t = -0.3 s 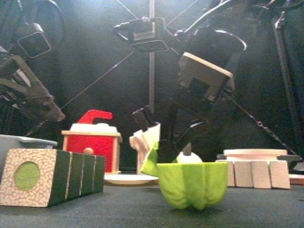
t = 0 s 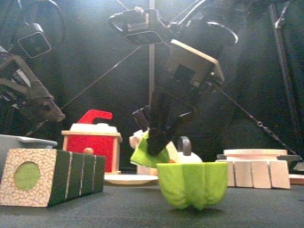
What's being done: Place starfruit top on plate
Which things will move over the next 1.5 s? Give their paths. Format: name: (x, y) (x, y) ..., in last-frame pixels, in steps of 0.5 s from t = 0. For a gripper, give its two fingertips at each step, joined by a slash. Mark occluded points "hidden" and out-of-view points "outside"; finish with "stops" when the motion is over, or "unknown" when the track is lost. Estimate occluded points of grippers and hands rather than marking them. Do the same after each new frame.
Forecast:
green starfruit top: (149, 151) (138, 147) (133, 155) (138, 166)
right gripper: (152, 155)/(151, 149) (139, 148)/(138, 143) (134, 157)/(132, 152) (131, 165)/(128, 161)

